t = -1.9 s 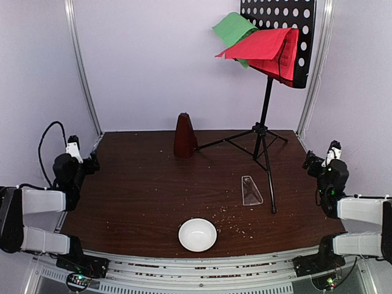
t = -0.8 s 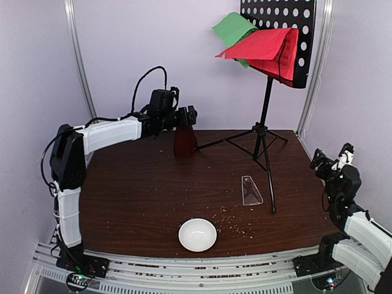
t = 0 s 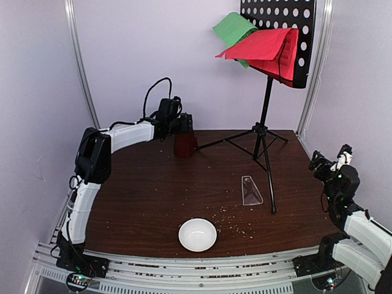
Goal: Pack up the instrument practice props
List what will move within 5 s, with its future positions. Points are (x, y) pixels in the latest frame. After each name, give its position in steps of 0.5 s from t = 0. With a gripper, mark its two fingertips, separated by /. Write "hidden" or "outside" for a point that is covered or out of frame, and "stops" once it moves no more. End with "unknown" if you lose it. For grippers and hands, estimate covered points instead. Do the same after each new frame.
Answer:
dark red wooden metronome: (185, 137) (185, 137) (183, 154) (192, 172) (197, 177) (201, 179) (201, 179) (201, 179) (201, 179) (201, 175) (201, 173)
left gripper: (191, 116)/(181, 115) (189, 117)/(181, 116) (189, 137)/(180, 133) (198, 157)/(189, 149) (199, 163)/(189, 152) (201, 173)/(191, 160) (205, 193)/(198, 186) (212, 202)/(207, 199) (205, 197)/(200, 194) (199, 182)/(195, 179) (176, 143)/(173, 141)
right gripper: (309, 168)/(316, 151) (309, 168)/(315, 151) (307, 169)/(313, 152) (302, 171)/(305, 152) (279, 169)/(280, 158) (258, 169)/(259, 163) (243, 171)/(246, 167) (238, 171)/(240, 167) (239, 171)/(241, 167) (235, 169)/(238, 165) (220, 163)/(222, 160)

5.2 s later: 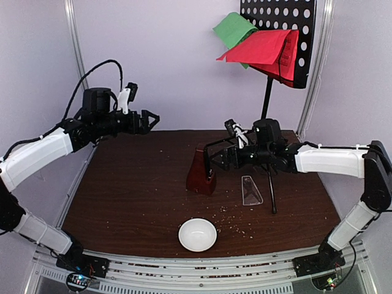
dark red wooden metronome: (201, 173) (201, 173) (201, 174) (203, 175) (209, 176) (208, 176) (208, 176) (208, 176) (207, 177) (200, 178) (194, 179)
left gripper: (160, 119)/(157, 116) (138, 132)/(136, 130) (137, 132)/(135, 130) (137, 132)/(134, 130) (135, 132)/(133, 130) (133, 129)/(130, 127) (136, 108)/(133, 106) (128, 115)/(125, 113) stops
right gripper: (210, 160)/(212, 156) (196, 152)/(197, 148) (196, 155)/(199, 150) (199, 157)/(202, 151) (205, 158)/(207, 149) (206, 155)/(208, 145) (227, 142)/(227, 133) (224, 166)/(226, 161) (220, 175)/(222, 171) (211, 179)/(213, 176) (206, 182)/(208, 178)

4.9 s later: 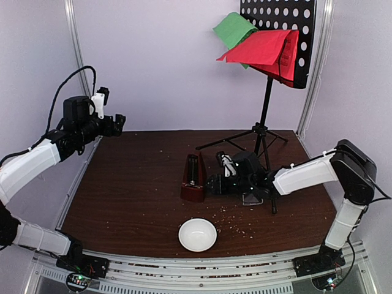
left gripper: (126, 118)/(123, 116) (132, 98)/(129, 96) (132, 111)/(130, 109) (130, 110)/(127, 108) stops
right gripper: (205, 186)/(207, 181) (209, 162)/(211, 159) (195, 160)/(199, 156) (186, 165)/(190, 162) (185, 170)/(189, 167) (187, 168)/(190, 165) stops

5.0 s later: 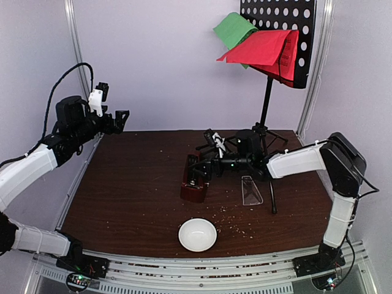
left gripper: (129, 112)/(127, 110) (134, 116)/(132, 114) (180, 164)/(177, 162) (192, 175)/(189, 172) (196, 178)/(194, 174) (196, 175)/(193, 171) (195, 174)/(193, 170) (195, 173)/(193, 170) (195, 173)/(193, 170) (195, 174)/(193, 170) (192, 180)/(190, 178)
right gripper: (188, 168)/(192, 164) (234, 160)/(237, 157) (288, 171)/(287, 154) (292, 174)/(292, 156) (293, 175)/(294, 156) (294, 174)/(294, 155) (294, 174)/(295, 154) (294, 174)/(295, 154) (294, 174)/(295, 154) (294, 174)/(294, 154) (291, 171)/(288, 152)

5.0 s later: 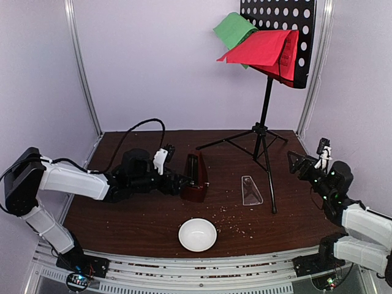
dark red wooden metronome: (194, 179) (194, 179) (197, 179) (203, 179) (206, 179) stops
clear plastic metronome cover: (251, 192) (251, 192) (251, 192) (251, 192) (251, 192) (251, 192) (251, 192) (250, 192) (247, 191) (248, 189) (249, 163)
left gripper: (192, 180)/(190, 178) (189, 185)/(187, 182) (195, 188)/(192, 185) (200, 186)/(197, 184) (198, 175)/(195, 173) (196, 171)/(192, 169) (193, 173)/(190, 171) (192, 174)/(189, 172) (189, 174)/(187, 172) (189, 170)/(186, 168) (209, 152)/(205, 149)
right gripper: (291, 171)/(288, 152) (292, 165)/(288, 148) (290, 167)/(285, 151) (278, 169)/(275, 156) (258, 174)/(257, 167) (251, 187)/(250, 178) (252, 195)/(251, 182) (251, 197)/(249, 183) (249, 198)/(248, 183) (251, 196)/(250, 183) (256, 175)/(257, 164)

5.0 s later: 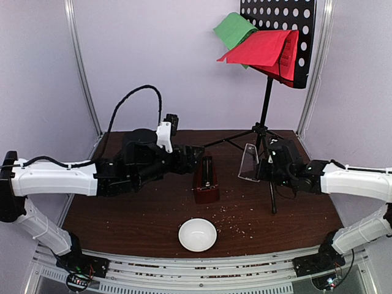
clear plastic metronome cover: (249, 164) (244, 150) (238, 153) (237, 153) (237, 153) (240, 152) (235, 149) (238, 143) (244, 138) (247, 139) (246, 141)
left gripper: (205, 151)/(202, 148) (239, 164)/(231, 161) (233, 168)/(227, 163) (233, 169)/(227, 165) (232, 168)/(228, 165) (234, 165)/(230, 162) (223, 157)/(221, 154) (222, 151)/(220, 147) (226, 147)/(224, 143) (228, 148)/(226, 145) (225, 153)/(222, 148)
right gripper: (257, 176)/(257, 165) (251, 168)/(252, 154) (245, 170)/(246, 155) (243, 170)/(245, 155) (242, 170)/(244, 154) (246, 169)/(244, 152) (262, 154)/(258, 136) (258, 135)/(256, 126) (261, 132)/(265, 123) (260, 132)/(252, 124) (255, 133)/(246, 126)

